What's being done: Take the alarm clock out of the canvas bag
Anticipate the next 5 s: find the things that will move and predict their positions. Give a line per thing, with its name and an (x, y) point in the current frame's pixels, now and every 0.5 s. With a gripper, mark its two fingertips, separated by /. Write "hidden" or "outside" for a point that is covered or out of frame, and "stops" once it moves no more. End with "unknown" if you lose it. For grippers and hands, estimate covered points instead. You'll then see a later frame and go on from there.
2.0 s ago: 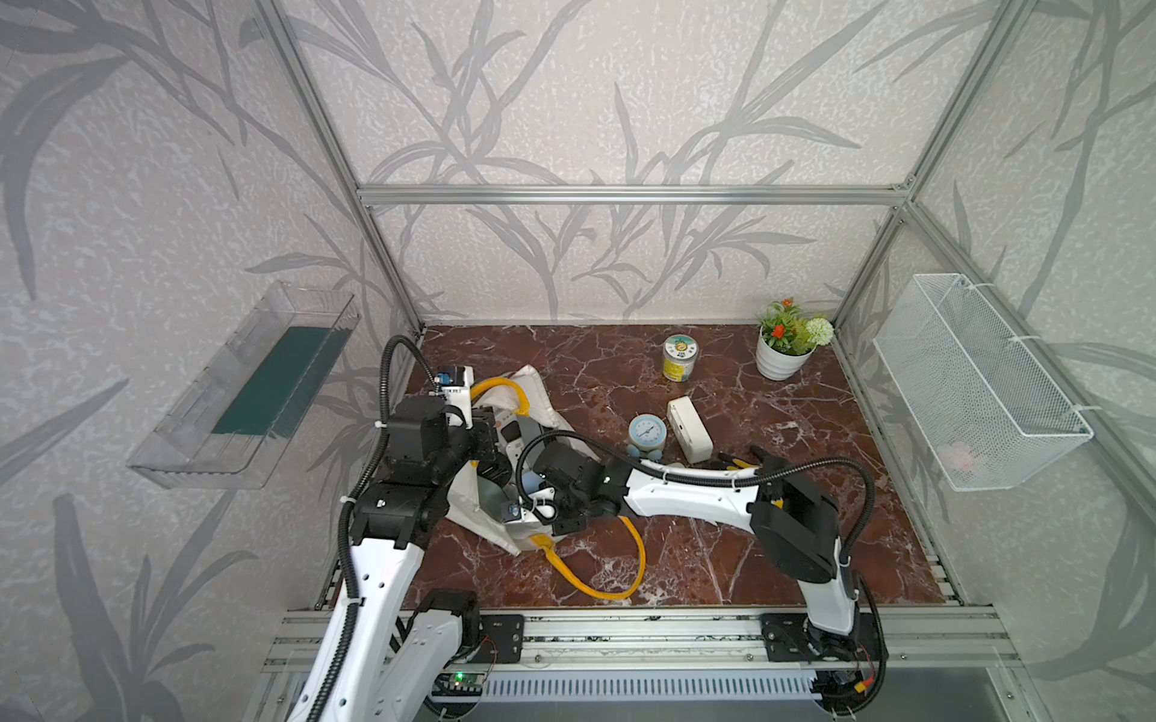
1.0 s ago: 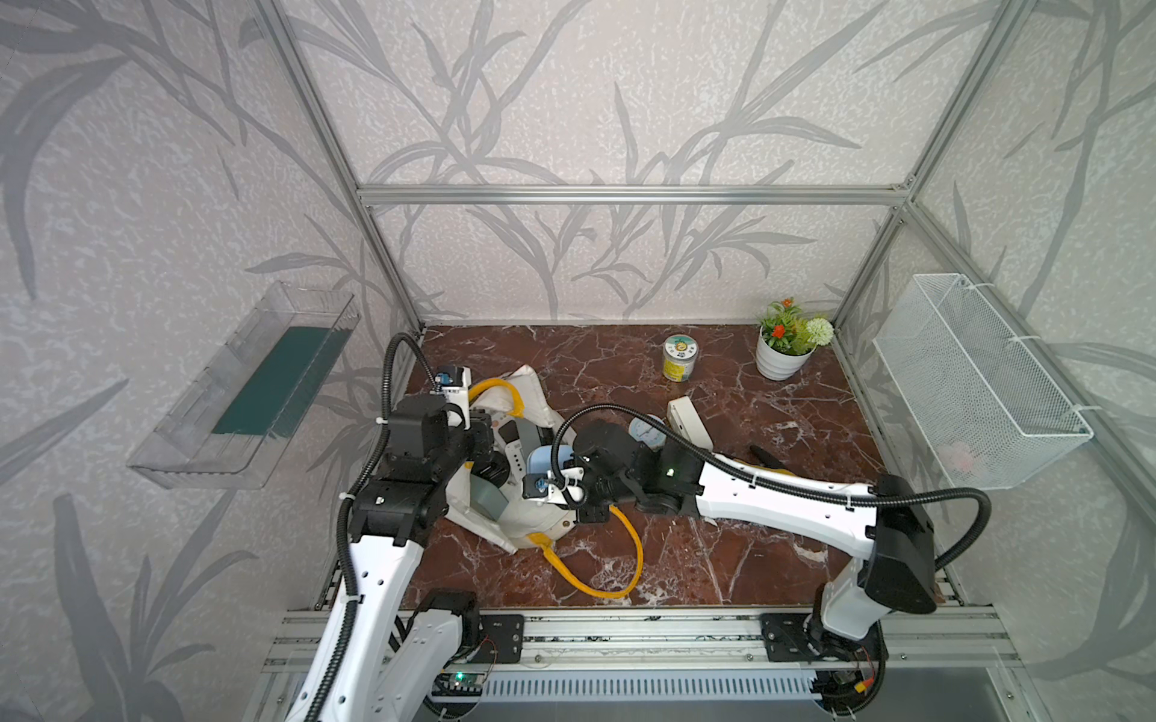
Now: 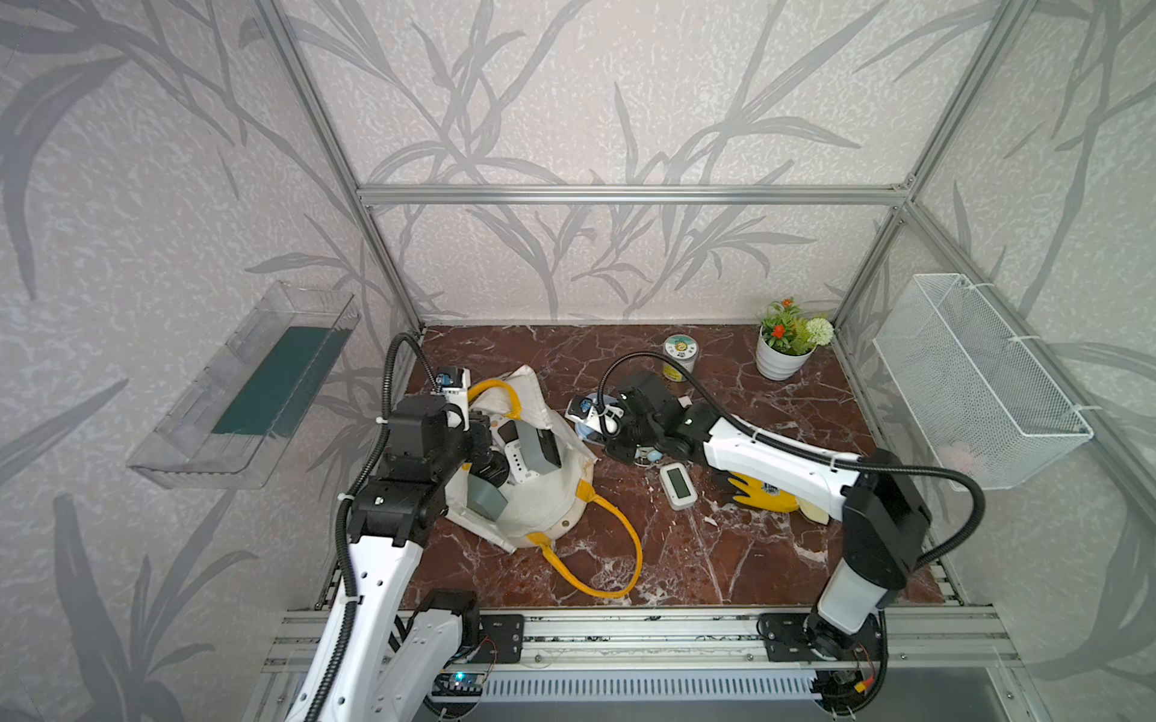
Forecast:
gray rectangular alarm clock: (536, 446) (536, 449) (533, 449) (533, 449) (533, 449) (532, 446) (531, 442) (527, 441) (525, 444) (518, 439) (514, 439)
robot's right gripper: (589, 438)/(591, 432) (571, 427)/(574, 421) (589, 431)/(592, 426) (589, 439)/(598, 424) (598, 427)/(618, 404) (597, 447)/(623, 426) (553, 508)/(577, 480) (519, 502)/(545, 475) (519, 475)/(548, 450) (520, 455)/(546, 435) (522, 454)/(537, 441)

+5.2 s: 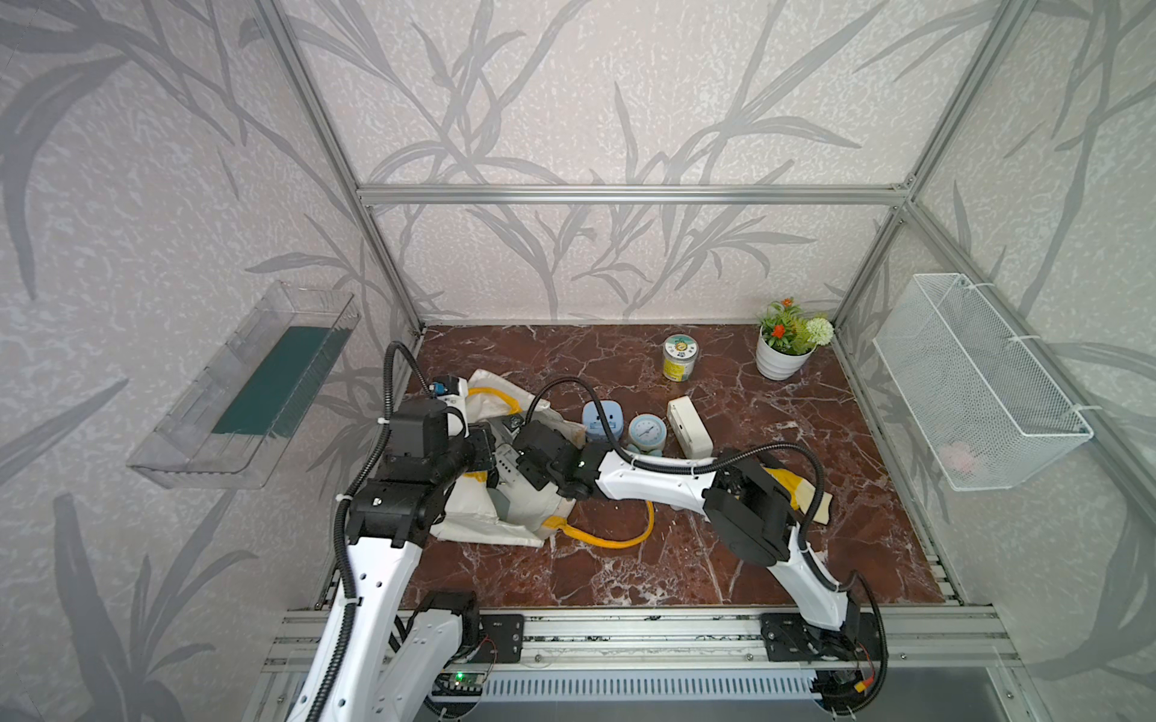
gray rectangular alarm clock: (513, 439) (519, 441) (527, 442) (552, 433) (592, 412) (602, 398) (612, 383) (618, 380) stops
robot's left gripper: (486, 427)/(486, 427) (479, 425)/(480, 425) (470, 424)/(471, 424) (461, 425)/(462, 425) (449, 427)/(449, 427) (444, 432)/(445, 432) (449, 432)/(449, 432) (450, 432)/(451, 432) (456, 431)/(457, 431) (460, 428)/(461, 428) (470, 423)/(471, 423)
robot's right gripper: (523, 457)/(538, 443) (538, 469)/(551, 453) (552, 473)/(565, 457) (560, 465)/(573, 448) (618, 435)/(633, 422) (623, 408)/(638, 397) (633, 399)/(646, 389) (634, 401)/(647, 391) (629, 405)/(650, 389) (616, 397)/(640, 376) (533, 518)/(545, 487)

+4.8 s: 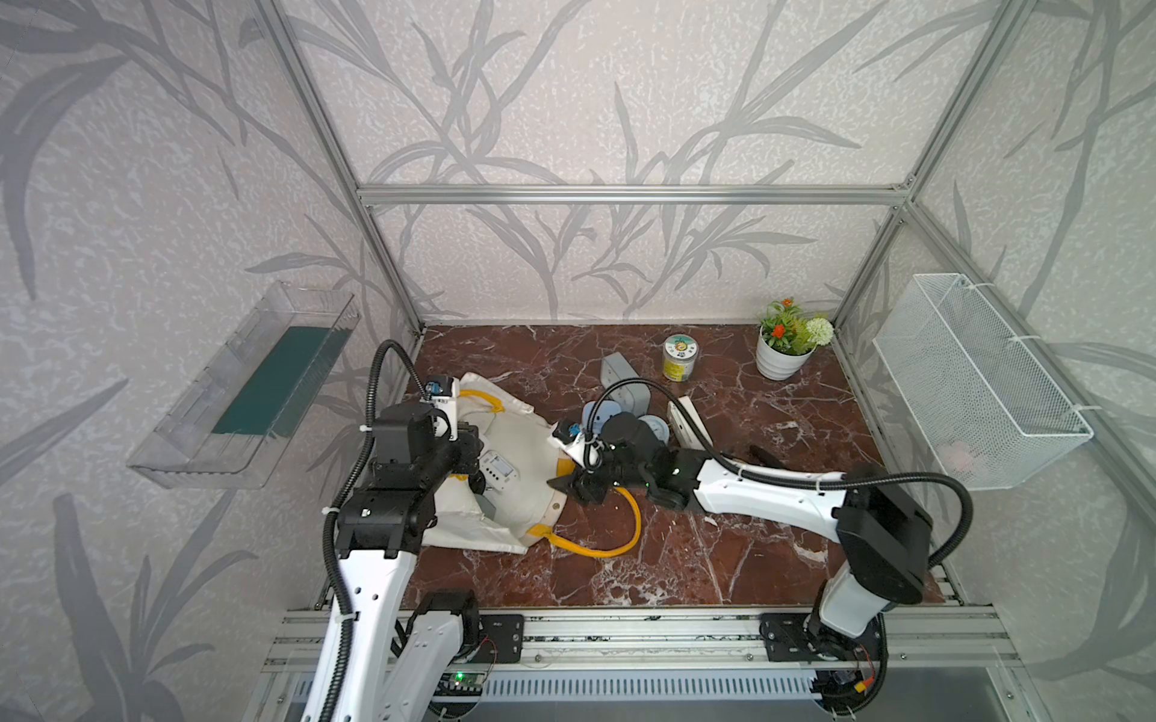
small white clock with dark buttons: (499, 469) (501, 472) (504, 473) (504, 471) (504, 473) (505, 471) (522, 475) (542, 480) (560, 469) (606, 439) (616, 452)
robot's left gripper: (467, 424)/(468, 424) (477, 420)/(478, 421) (490, 420)/(491, 420) (491, 423)/(491, 423) (492, 425)/(492, 425) (491, 426)/(492, 426) (488, 430)/(489, 430) (484, 430)/(484, 430) (477, 434)/(477, 434) stops
robot's right gripper: (550, 482)/(565, 452) (502, 539)/(514, 508) (503, 523)/(524, 487) (502, 490)/(527, 459) (506, 494)/(529, 467) (511, 487)/(530, 467) (533, 495)/(549, 476) (553, 501)/(568, 481) (562, 497)/(576, 474) (610, 464)/(626, 446) (623, 473)/(638, 454)

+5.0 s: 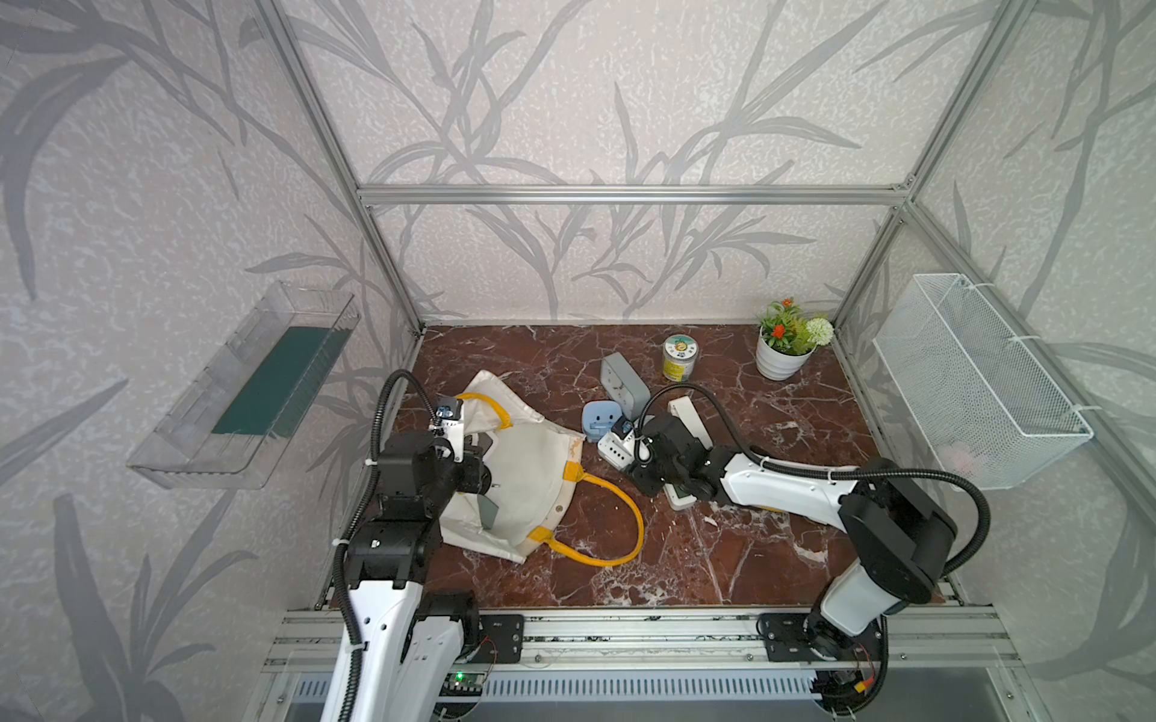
small white clock with dark buttons: (616, 451) (620, 462) (625, 471) (627, 473) (630, 473) hidden (630, 473) stops
small white digital clock with gray screen: (480, 442) (480, 442) (480, 442) (480, 442) (480, 442) (482, 442) (492, 439) (508, 435) stops
robot's left gripper: (469, 437)/(469, 437) (469, 436)/(469, 437) (469, 436)/(470, 436) (470, 436)/(470, 437) (472, 436)/(473, 436) (481, 431)/(482, 431) (488, 423)/(489, 423) (490, 414)/(490, 414) (491, 420)/(492, 420) stops
robot's right gripper: (623, 473)/(638, 454) (629, 486)/(643, 466) (633, 493)/(648, 473) (630, 489)/(649, 464) (608, 472)/(629, 448) (534, 526)/(549, 492) (491, 546)/(505, 511) (468, 545)/(487, 508) (494, 534)/(515, 496) (500, 515)/(522, 479) (505, 503)/(529, 468)

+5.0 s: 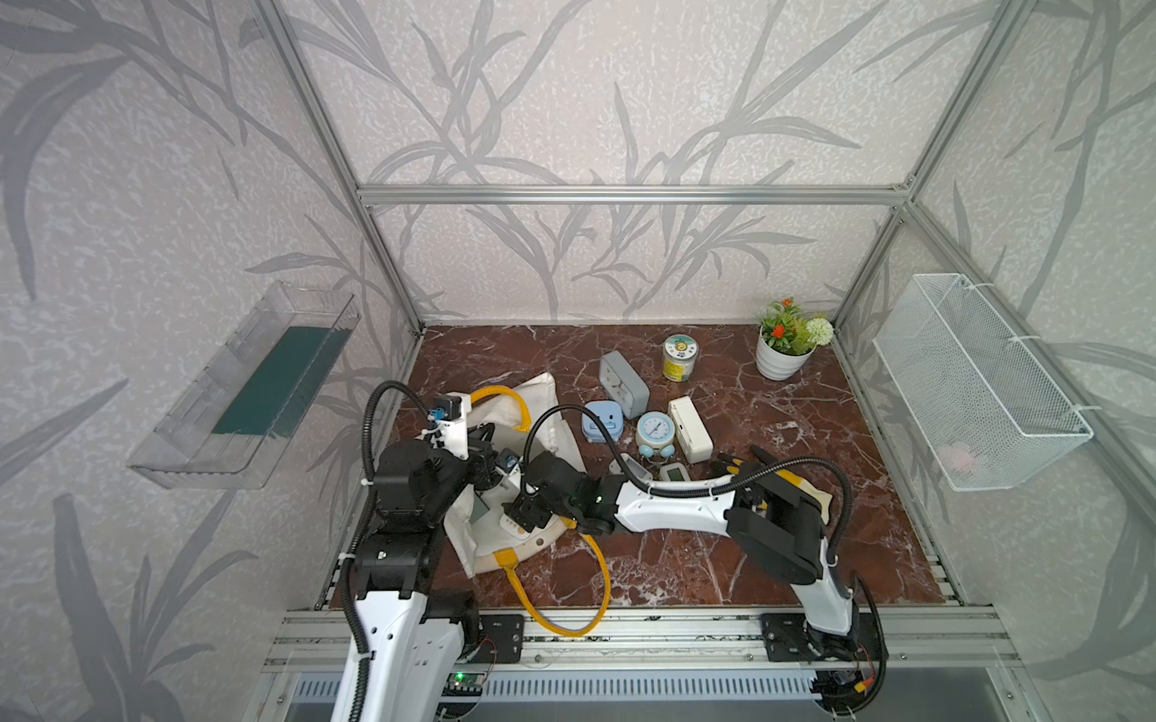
white canvas bag with yellow handles: (517, 477) (514, 475) (508, 473) (501, 470) stops
small white digital clock with gray screen: (511, 439) (508, 444) (504, 451) hidden hidden hidden hidden hidden (508, 480) (510, 476) (514, 470)
robot's left gripper: (493, 424)/(494, 424) (488, 426)/(489, 426) (484, 427)/(485, 427) (481, 432)/(482, 432) (480, 435)/(481, 435) (479, 437)/(480, 437) (477, 437)/(478, 437) stops
robot's right gripper: (505, 503)/(529, 468) (518, 524)/(546, 492) (501, 514)/(540, 490) (501, 513)/(542, 491) (499, 506)/(533, 487) (506, 507)/(533, 491) (507, 508)/(533, 491) (508, 512)/(534, 494) (510, 510)/(535, 491) (511, 508)/(536, 487) (516, 499)/(539, 476)

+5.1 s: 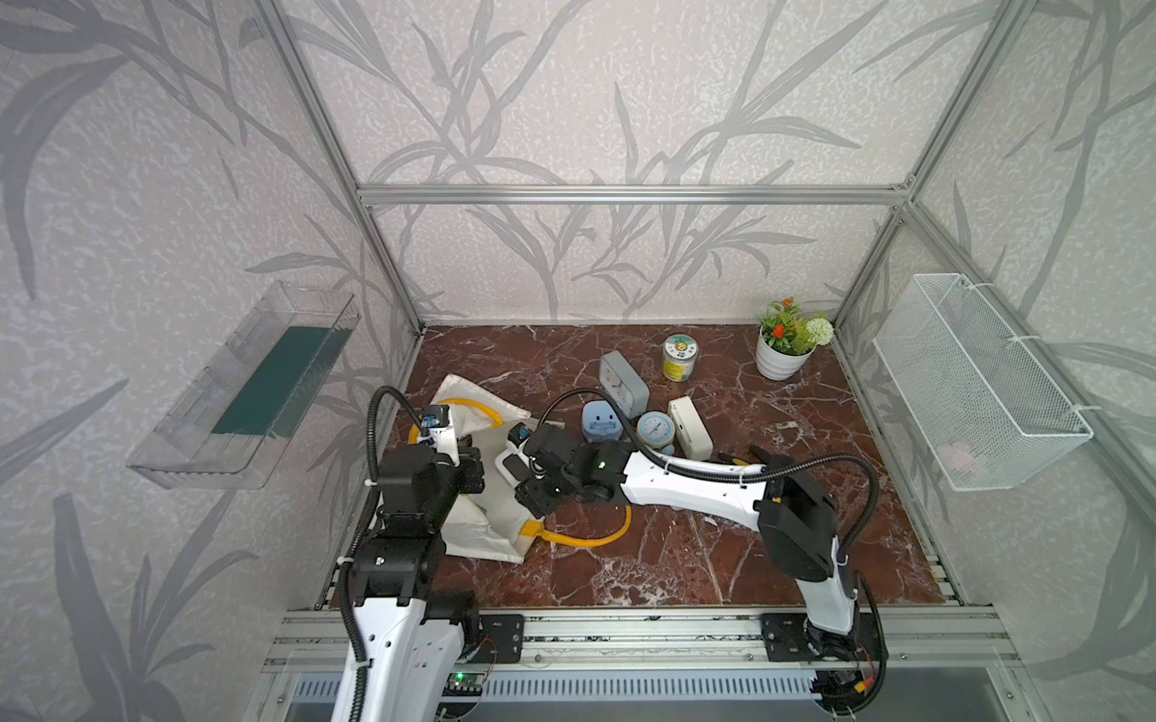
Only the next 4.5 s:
small white digital clock with gray screen: (515, 469) (527, 458) (536, 433) (545, 408) (555, 383) (551, 383) (562, 388) (565, 397) stops
robot's right gripper: (518, 497)/(542, 474) (532, 488)/(555, 464) (560, 445)/(584, 424) (561, 404)/(587, 388) (552, 405)/(577, 390) (551, 402)/(575, 389) (561, 408)/(584, 396) (563, 417)/(586, 405) (562, 421)/(591, 406) (568, 403)/(599, 390)

